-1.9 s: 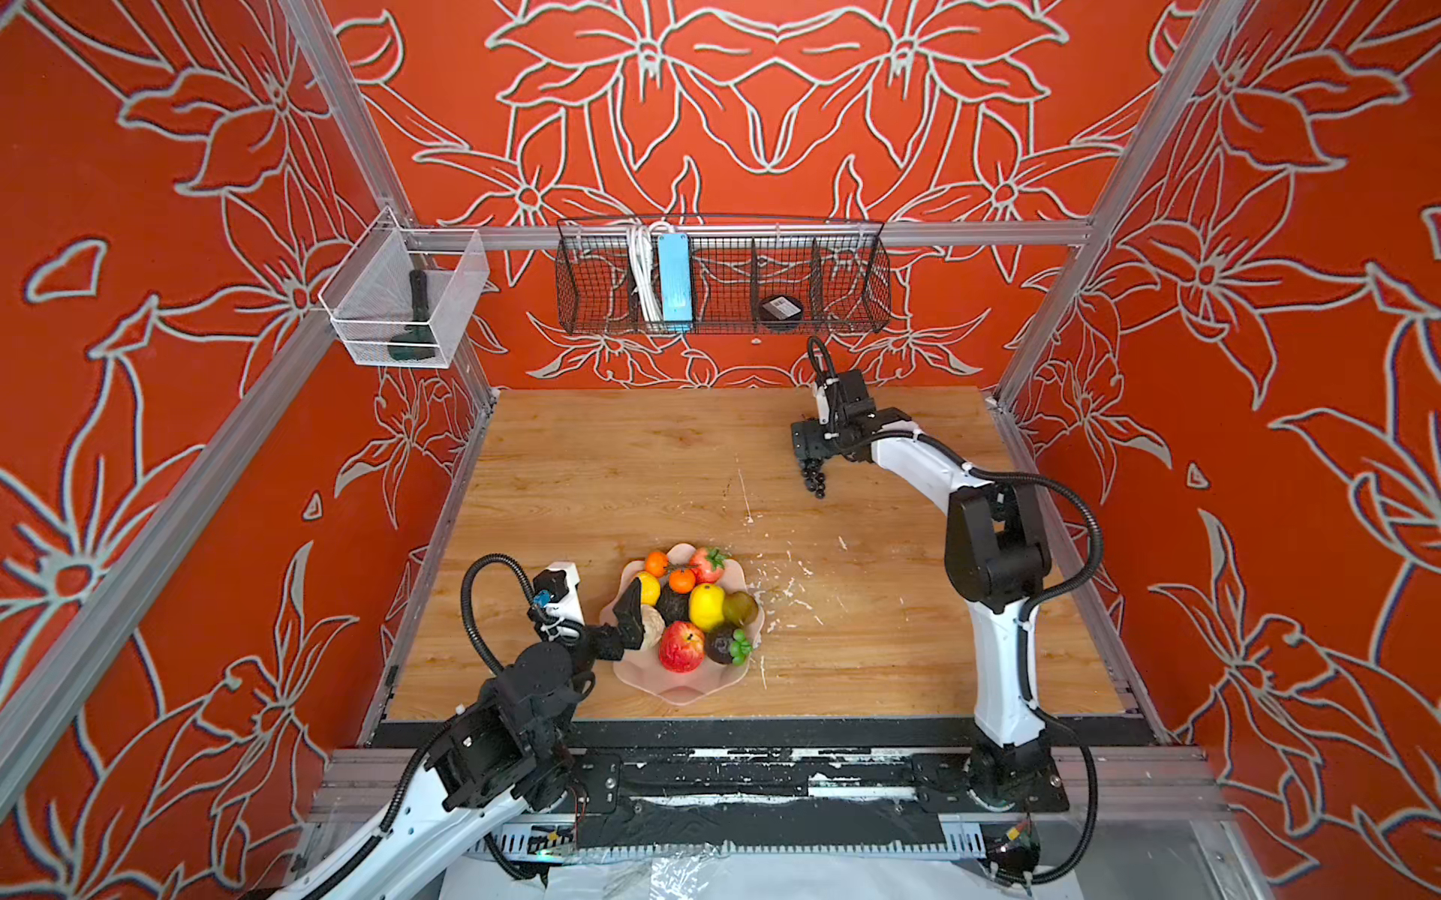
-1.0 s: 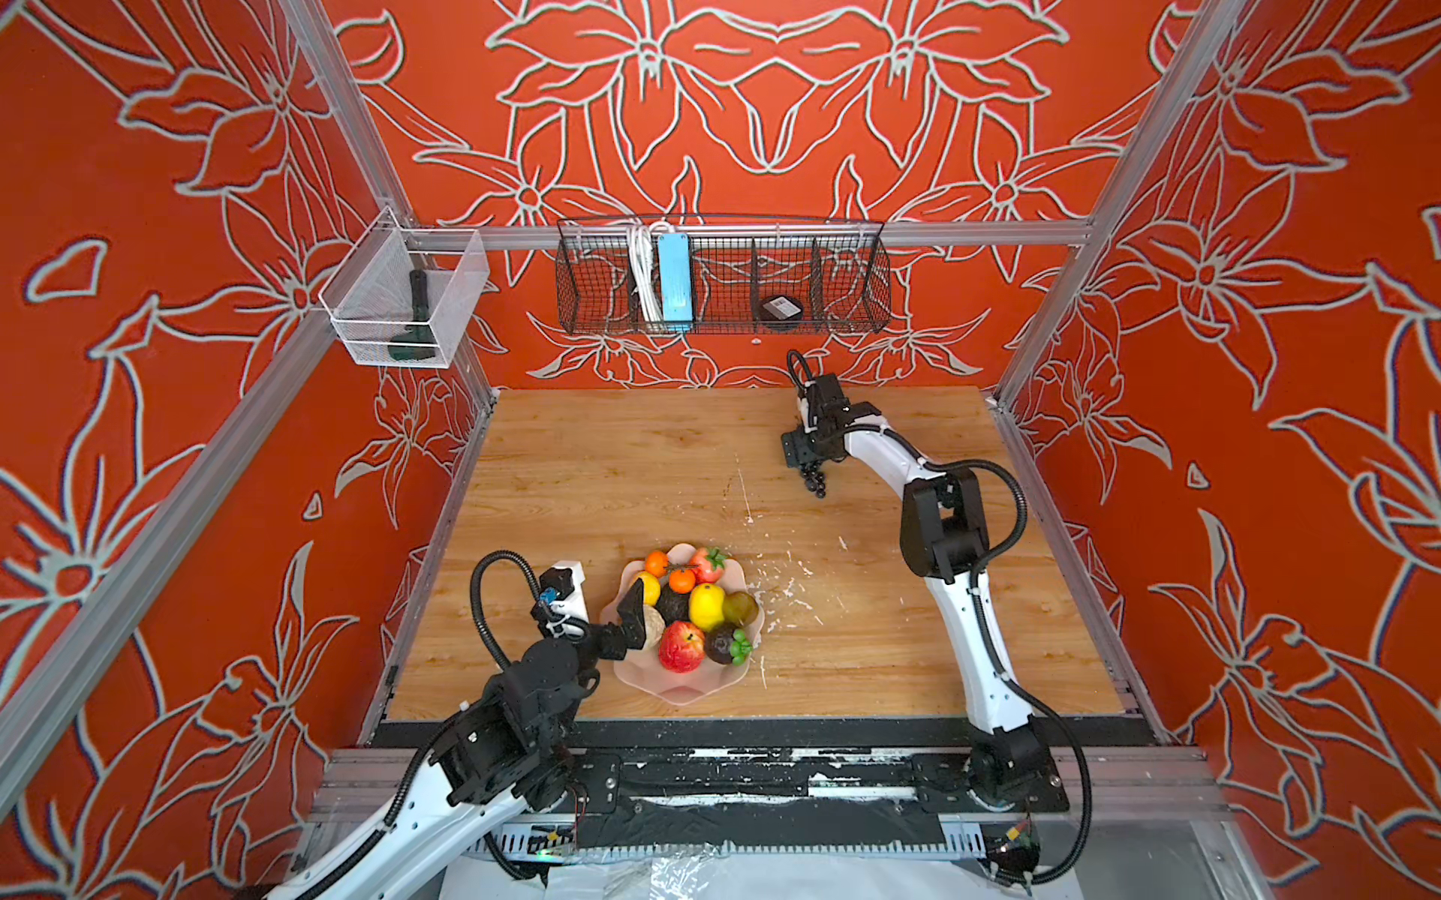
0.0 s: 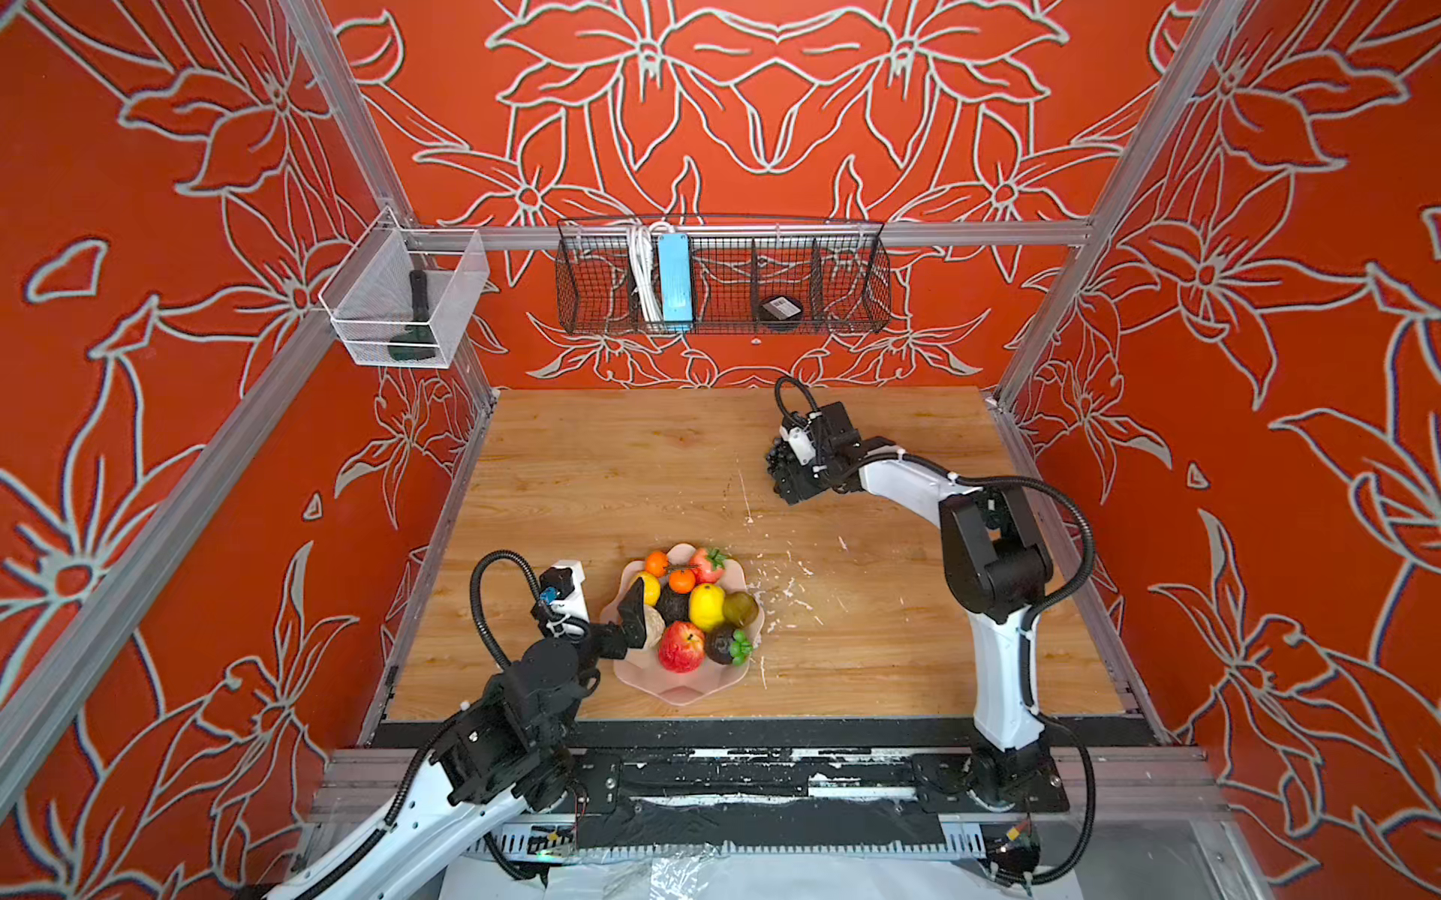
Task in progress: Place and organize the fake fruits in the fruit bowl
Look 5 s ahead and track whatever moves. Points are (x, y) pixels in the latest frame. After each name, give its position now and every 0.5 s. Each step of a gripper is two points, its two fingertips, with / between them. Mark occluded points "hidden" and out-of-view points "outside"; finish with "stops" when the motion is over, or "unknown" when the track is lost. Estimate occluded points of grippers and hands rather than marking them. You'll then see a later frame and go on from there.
dark purple grape bunch: (783, 466) (786, 457) (788, 454) (786, 461) (780, 493) (788, 529) stops
right gripper: (790, 500)/(772, 468) (806, 443)/(804, 421) (804, 436)/(802, 416) (801, 442)/(795, 421) (787, 472)/(778, 457) (801, 502)/(794, 484) (795, 476)/(788, 460) (795, 489)/(783, 475) stops

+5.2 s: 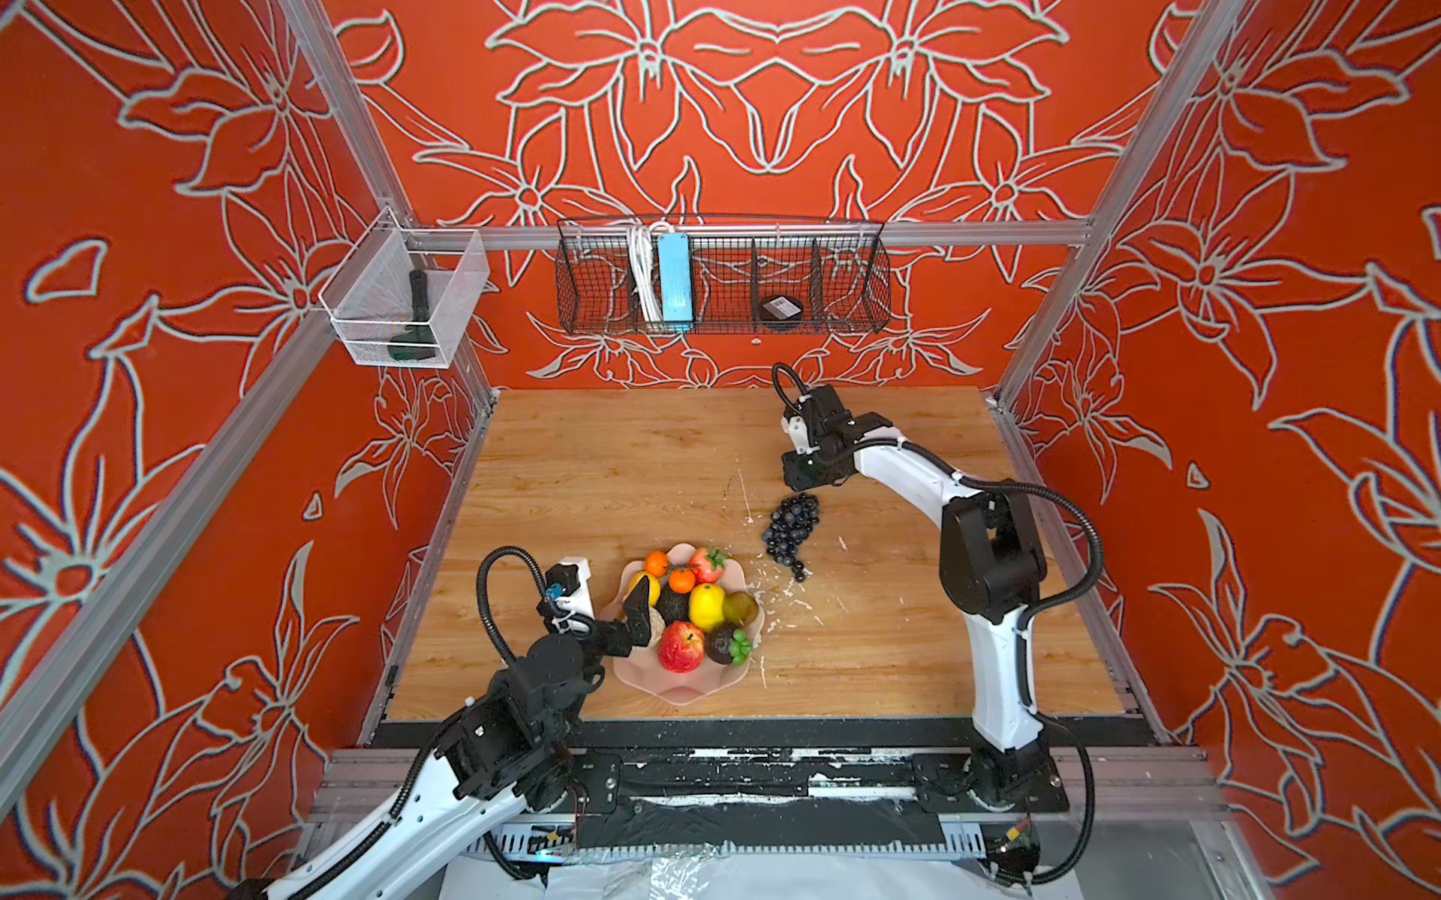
dark purple grape bunch: (790, 531) (788, 533) (786, 535) (818, 541) (831, 538) (840, 532) (842, 531) (842, 531) (842, 531) (831, 526) (809, 528)
right gripper: (799, 490)/(786, 477) (783, 531)/(765, 515) (783, 542)/(759, 531) (817, 553)/(793, 544) (811, 539)/(788, 529) (796, 517)/(775, 506) (794, 517)/(774, 505) (795, 519)/(775, 508) (795, 520)/(776, 508) (809, 519)/(794, 507) (814, 523)/(801, 511)

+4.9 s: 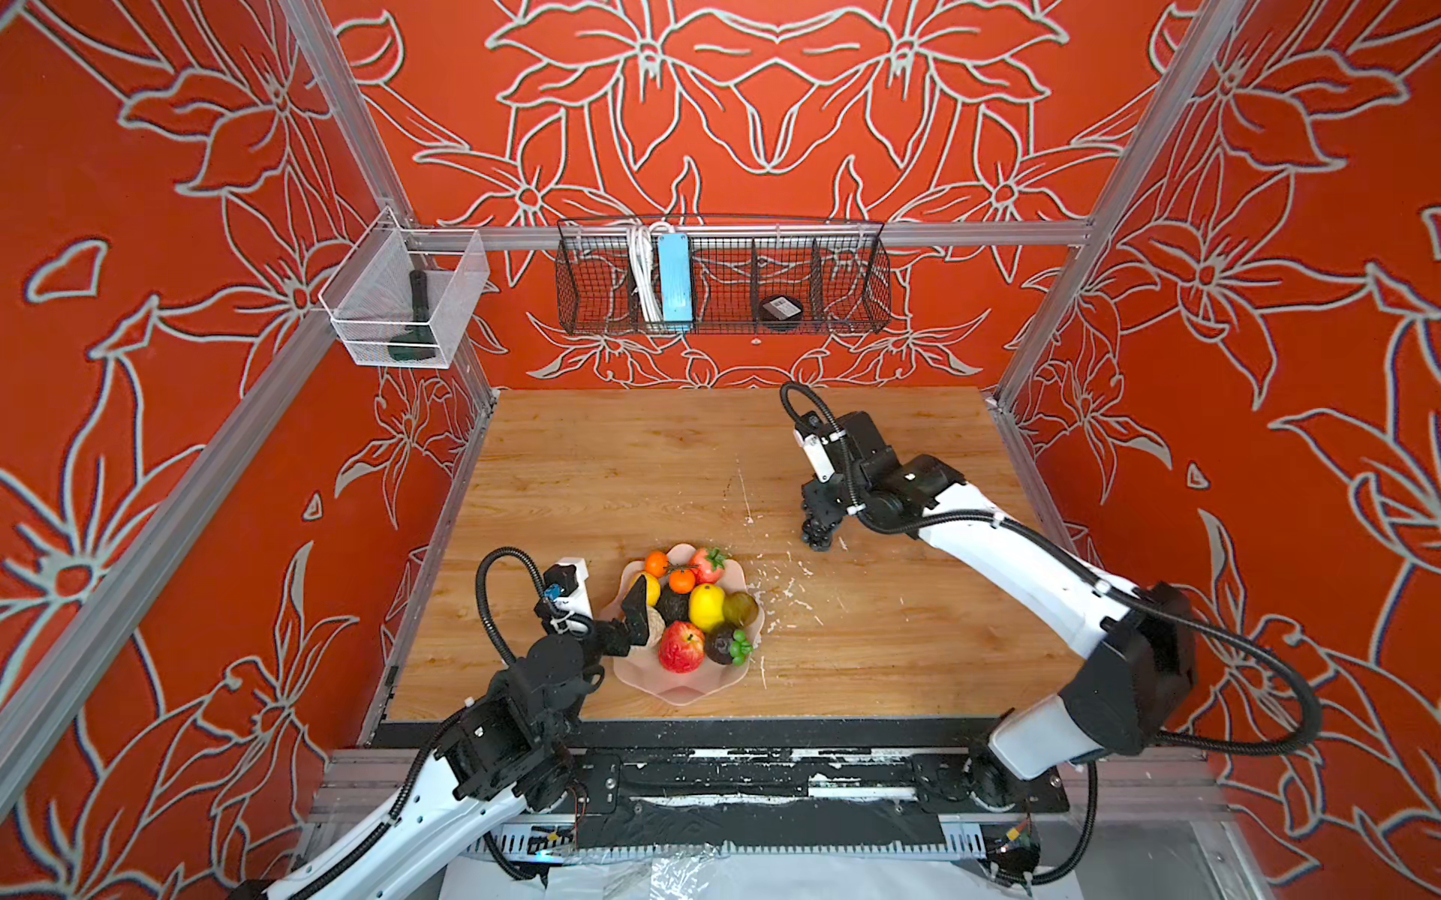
dark purple grape bunch: (819, 522) (768, 552) (717, 581) (682, 614) (650, 648) (653, 658) (664, 662) (676, 666) (682, 669) (688, 671) (693, 672)
left gripper: (637, 576)/(646, 578) (596, 577)/(628, 575) (555, 578)/(609, 572) (543, 580)/(600, 575) stops
right gripper: (824, 517)/(811, 506) (776, 543)/(762, 532) (728, 569)/(714, 557) (695, 603)/(680, 591) (666, 641)/(650, 627) (676, 658)/(665, 643) (697, 671)/(690, 653) (718, 684)/(716, 664) (727, 689)/(726, 669) (737, 695)/(738, 674) (751, 705)/(759, 681)

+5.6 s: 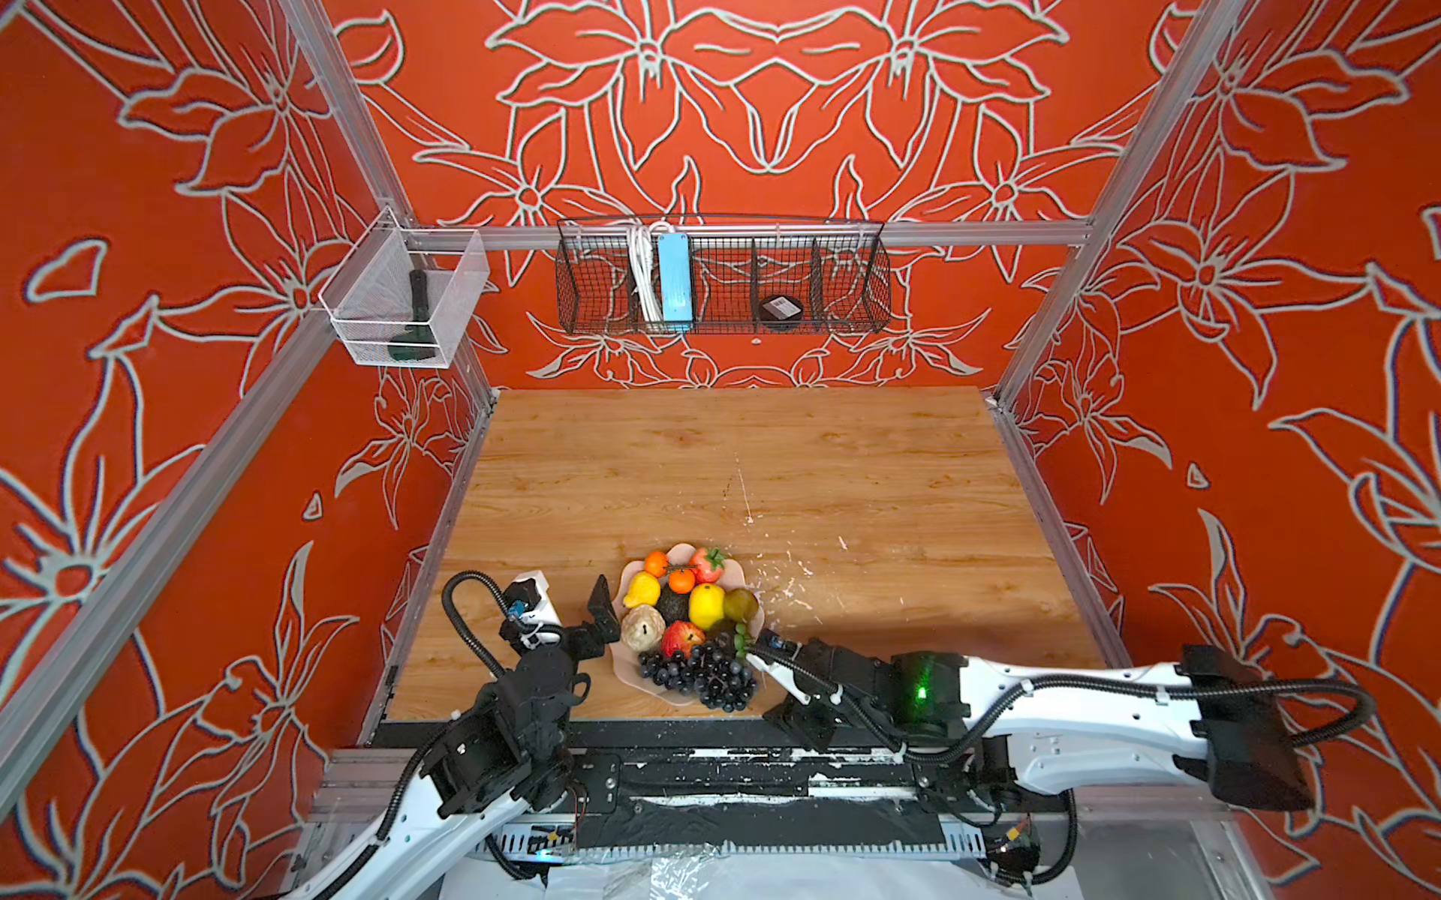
left gripper: (543, 578)/(603, 574) (543, 578)/(604, 574) (545, 578)/(606, 574) (545, 578)/(606, 574) (545, 578)/(606, 574) (545, 578)/(606, 574) (545, 578)/(606, 574) (545, 578)/(606, 574) (546, 578)/(607, 573) (552, 566)/(611, 562) (556, 523)/(605, 523)
right gripper: (768, 718)/(783, 688) (758, 720)/(773, 689) (749, 714)/(762, 684) (748, 710)/(760, 679) (746, 706)/(757, 675) (741, 695)/(752, 666) (739, 686)/(751, 659) (741, 680)/(752, 653) (748, 675)/(759, 648) (780, 642)/(785, 609) (864, 562)/(871, 522)

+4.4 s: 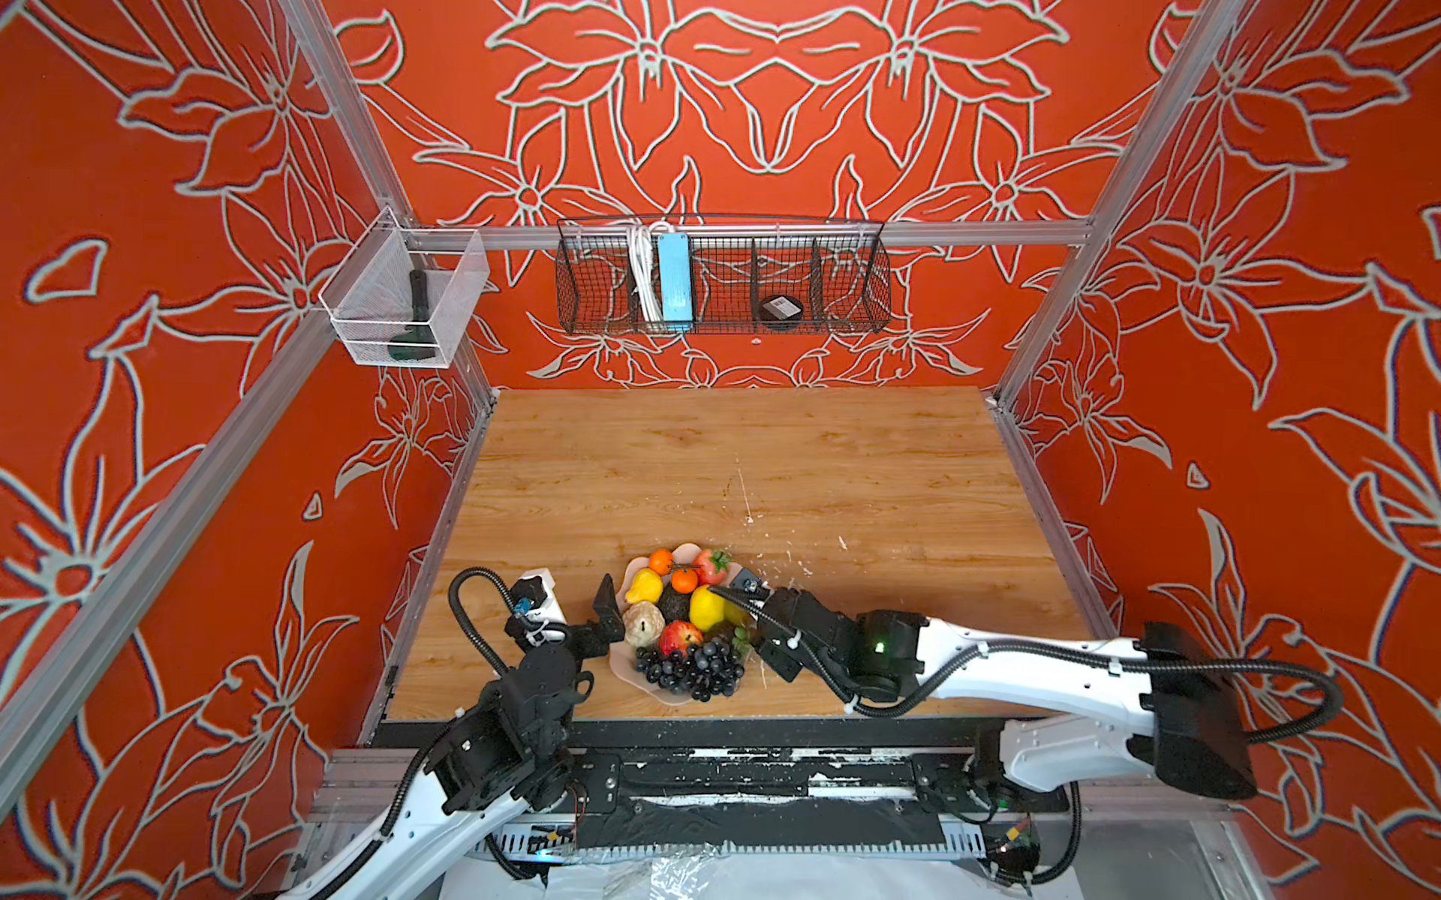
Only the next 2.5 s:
left gripper: (549, 576)/(610, 571) (563, 526)/(612, 526) (527, 508)/(576, 511) (547, 512)/(591, 516) (559, 527)/(598, 532) (559, 529)/(597, 532)
right gripper: (761, 659)/(770, 630) (856, 571)/(844, 524) (896, 522)/(977, 515) (904, 531)/(977, 526) stops

